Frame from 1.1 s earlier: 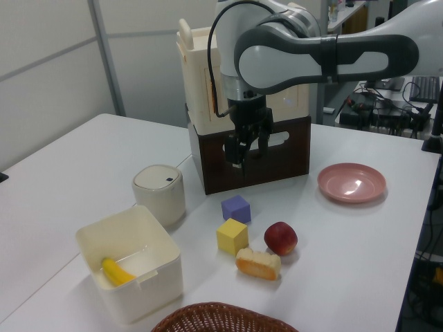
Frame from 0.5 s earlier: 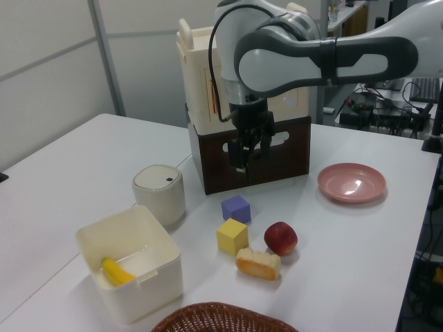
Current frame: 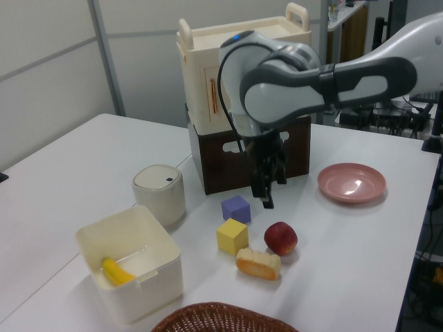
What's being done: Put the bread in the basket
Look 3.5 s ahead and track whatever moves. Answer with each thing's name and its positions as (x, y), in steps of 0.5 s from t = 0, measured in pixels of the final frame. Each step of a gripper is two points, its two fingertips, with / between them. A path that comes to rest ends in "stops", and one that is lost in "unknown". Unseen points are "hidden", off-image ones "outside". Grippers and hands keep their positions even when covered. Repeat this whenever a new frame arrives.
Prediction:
bread slice: (258, 264) (258, 264) (258, 265) (252, 266) (231, 275) (224, 311) hidden hidden
gripper: (282, 183)/(269, 206) (274, 217)/(263, 240) (253, 252)/(243, 275) (248, 258)/(245, 265) (222, 264)/(218, 273) (213, 304)/outside (215, 214)/(194, 241) (271, 142)/(250, 160)

